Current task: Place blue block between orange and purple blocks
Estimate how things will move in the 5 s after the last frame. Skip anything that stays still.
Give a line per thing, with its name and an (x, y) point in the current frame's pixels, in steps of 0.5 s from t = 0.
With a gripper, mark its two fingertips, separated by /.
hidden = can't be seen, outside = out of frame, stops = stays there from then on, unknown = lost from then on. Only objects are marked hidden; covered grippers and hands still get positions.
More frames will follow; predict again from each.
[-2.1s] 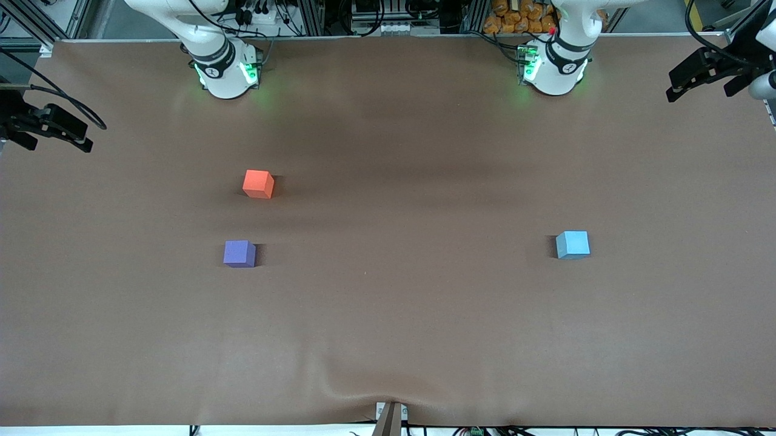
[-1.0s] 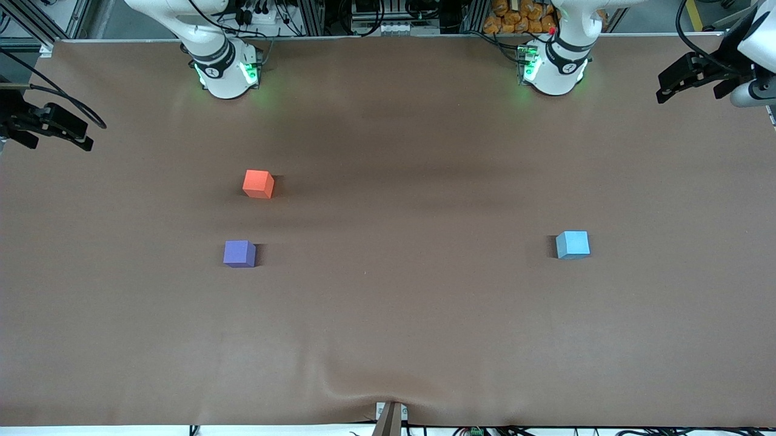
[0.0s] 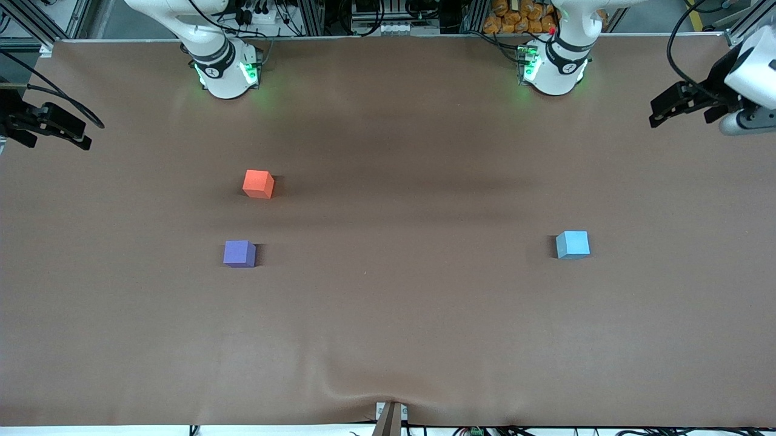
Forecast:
light blue block: (572, 245) (572, 245) (572, 245) (572, 245) (572, 245) (572, 245) (572, 245) (572, 245) (572, 245) (567, 245) (521, 240)
robot's left gripper: (653, 124)/(703, 119) (635, 156)/(680, 151) (618, 175)/(660, 170) (603, 192)/(642, 188) (594, 211)/(630, 208) (584, 229)/(619, 226) (575, 243)/(608, 240) (566, 244)/(597, 240) (559, 243)/(589, 240) (561, 243)/(579, 241) (519, 237)/(538, 238)

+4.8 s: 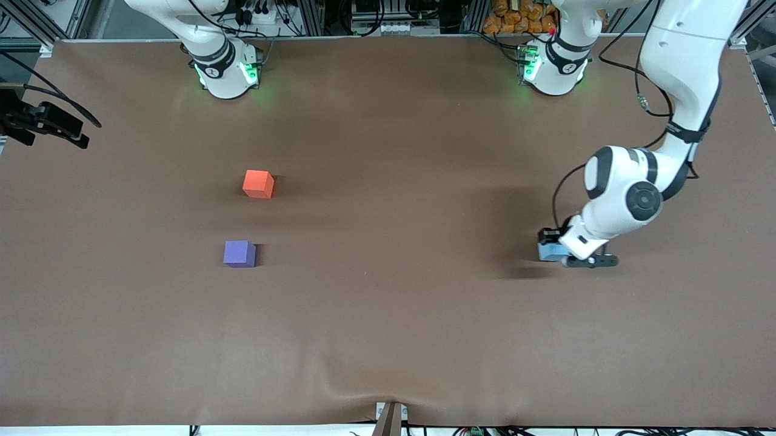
light blue block: (554, 247) (466, 229) hidden (346, 205) (346, 212) (342, 212) (341, 210) (341, 210) (340, 210) (325, 212) (310, 215)
robot's left gripper: (542, 242)/(561, 242) (461, 222)/(481, 223) (365, 192)/(384, 195) (335, 193)/(354, 197) (336, 205)/(354, 208) (323, 202)/(354, 206) (343, 216)/(382, 214) (462, 210)/(507, 200) (542, 176)/(591, 166) (606, 175)/(654, 159) (660, 158)/(710, 147)
robot's right gripper: (35, 141)/(85, 144) (33, 141)/(84, 144) (33, 140)/(83, 143) (34, 142)/(84, 145) (52, 158)/(100, 160) (100, 194)/(144, 194) (153, 201)/(190, 205) (243, 205)/(277, 215) (302, 204)/(332, 217) (322, 210)/(349, 222) (331, 209)/(348, 217)

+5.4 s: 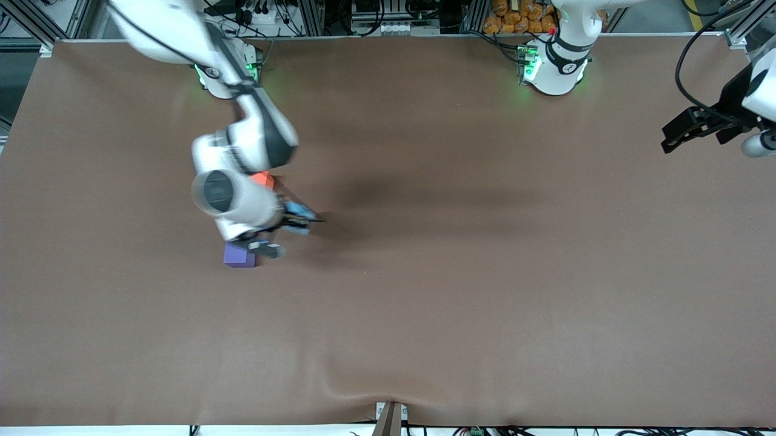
light blue block: (297, 217) (244, 219) (242, 221) (245, 219) stops
robot's left gripper: (665, 150)/(715, 141) (685, 141)/(736, 132) (683, 137)/(735, 129) (680, 138)/(731, 130) (681, 138)/(733, 130) (682, 137)/(733, 129) (675, 137)/(727, 129) (674, 135)/(726, 128) (675, 134)/(726, 127) (676, 131)/(729, 123) (676, 120)/(729, 114)
robot's right gripper: (285, 218)/(304, 224) (230, 222)/(248, 222) (227, 225)/(244, 225) (232, 222)/(249, 221) (238, 221)/(255, 221) (238, 220)/(255, 221) (234, 219)/(257, 221) (209, 226)/(244, 230) (110, 224)/(148, 231) (58, 179)/(104, 186) (61, 164)/(107, 170)

